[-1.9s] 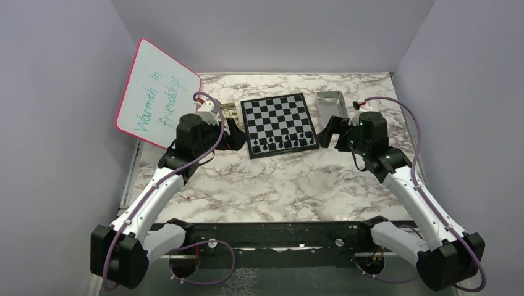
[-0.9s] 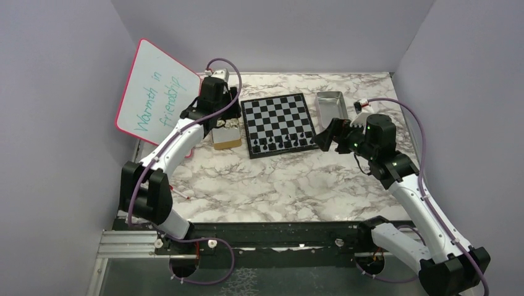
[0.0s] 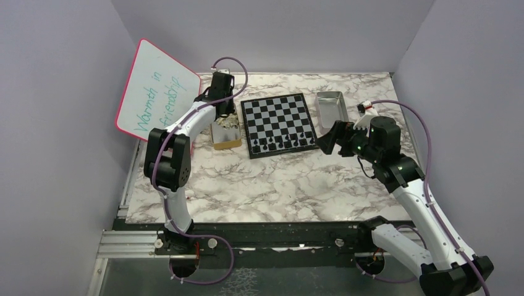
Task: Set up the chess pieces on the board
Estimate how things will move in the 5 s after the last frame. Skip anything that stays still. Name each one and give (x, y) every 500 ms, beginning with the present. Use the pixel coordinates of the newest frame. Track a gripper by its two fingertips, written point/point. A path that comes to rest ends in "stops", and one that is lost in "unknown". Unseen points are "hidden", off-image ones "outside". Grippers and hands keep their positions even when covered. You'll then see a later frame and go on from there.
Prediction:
robot's left gripper: (223, 109)/(229, 108) (228, 113)/(232, 113) (230, 117)/(233, 117) (230, 113)/(234, 113) (231, 115)/(234, 115) (231, 114)/(232, 114) (229, 104)/(231, 104) (246, 98)/(247, 98) (251, 99)/(252, 99) (254, 94)/(256, 94) (264, 93)/(266, 93)
robot's right gripper: (317, 140)/(337, 140) (318, 140)/(339, 141) (321, 140)/(342, 142) (320, 141)/(342, 142) (320, 141)/(342, 142) (321, 141)/(342, 142) (321, 143)/(343, 145) (320, 149)/(341, 149) stops

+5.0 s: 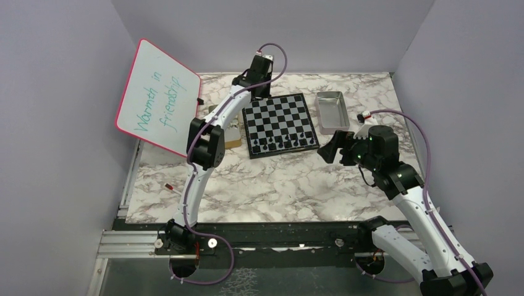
robot's left gripper: (264, 93)/(265, 93) (272, 96)/(274, 96) (275, 96)/(278, 97) (272, 97)/(279, 99) (274, 104)/(278, 105) (275, 100)/(277, 100) (275, 99)/(277, 100) (272, 104)/(276, 105) (260, 100)/(274, 103) (232, 108)/(243, 109) (228, 113)/(232, 114)

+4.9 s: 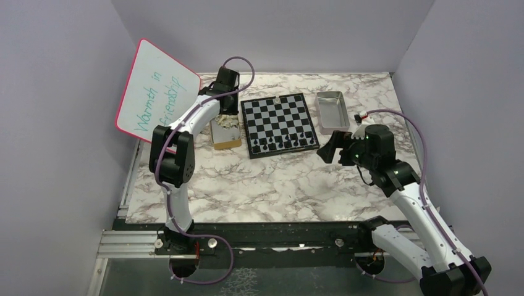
robot's left gripper: (228, 112)/(233, 112) (224, 110)/(229, 110) (226, 113)/(230, 113) (226, 113)/(230, 113) (227, 115)/(230, 115) (228, 113)/(229, 113) (235, 90)/(236, 90) (261, 97)/(262, 98) (261, 102)/(262, 102) (263, 99)/(264, 99) (263, 98)/(264, 98)

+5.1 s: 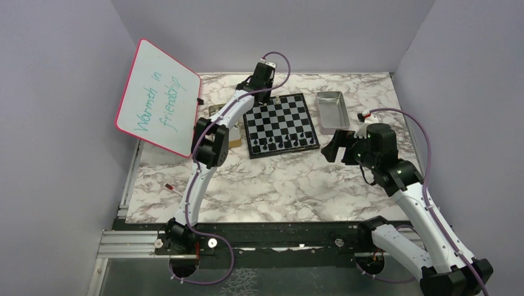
robot's left gripper: (262, 98)/(263, 98) (261, 97)/(264, 98) (260, 98)/(265, 99) (258, 101)/(266, 103) (258, 101)/(265, 103) (258, 101)/(265, 103) (258, 101)/(264, 103) (257, 101)/(266, 104) (249, 95)/(255, 96) (224, 107)/(228, 107) (225, 118)/(229, 118)

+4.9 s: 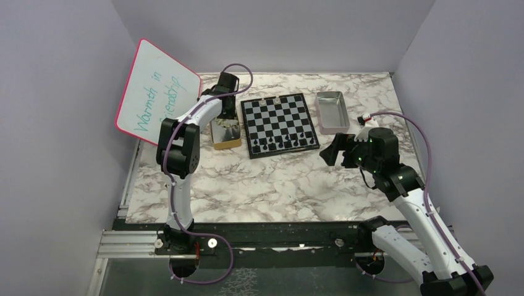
white chess piece: (229, 121) (229, 121) hidden hidden hidden hidden hidden hidden (271, 124) stops
robot's left gripper: (225, 118)/(229, 118) (225, 120)/(229, 120) (226, 121)/(228, 121) (227, 122)/(227, 122) (226, 120)/(226, 120) (236, 115)/(236, 115) (262, 110)/(262, 110) (269, 120)/(269, 120) (268, 120)/(273, 121) (258, 109)/(269, 110) (221, 115)/(244, 115)
robot's right gripper: (322, 152)/(343, 152) (321, 153)/(343, 154) (321, 153)/(343, 154) (322, 153)/(344, 153) (323, 153)/(344, 153) (323, 154)/(344, 154) (322, 154)/(343, 154) (322, 154)/(343, 154) (322, 154)/(343, 154) (317, 151)/(335, 152) (299, 134)/(311, 135)

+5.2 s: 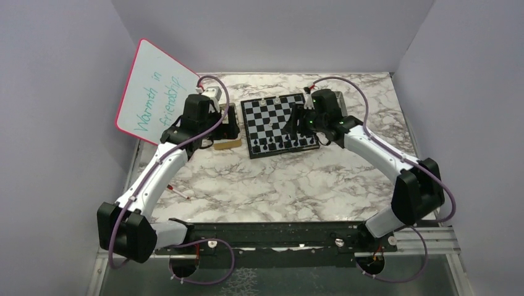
robot's left gripper: (216, 129)/(239, 130) (204, 136)/(228, 138) stops
robot's right gripper: (285, 128)/(296, 128) (273, 127)/(279, 125) (268, 119)/(273, 118) (268, 120)/(273, 119) (272, 121)/(274, 120) (290, 109)/(292, 109) (303, 96)/(305, 96) (300, 100)/(301, 100) stops

